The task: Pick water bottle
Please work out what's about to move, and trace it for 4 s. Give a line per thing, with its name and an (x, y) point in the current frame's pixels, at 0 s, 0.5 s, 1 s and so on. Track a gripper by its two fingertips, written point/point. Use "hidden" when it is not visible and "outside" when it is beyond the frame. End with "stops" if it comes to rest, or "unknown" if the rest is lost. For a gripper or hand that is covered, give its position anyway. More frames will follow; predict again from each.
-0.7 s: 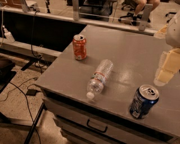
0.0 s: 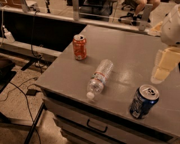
robot gripper: (148, 33)/(155, 82) (123, 28)/(139, 75) (113, 28)/(134, 74) (109, 33)/(134, 77) (100, 48)/(129, 83) (92, 56)/(125, 85) (93, 64)/(117, 83) (98, 68)/(111, 80) (100, 67)/(112, 79)

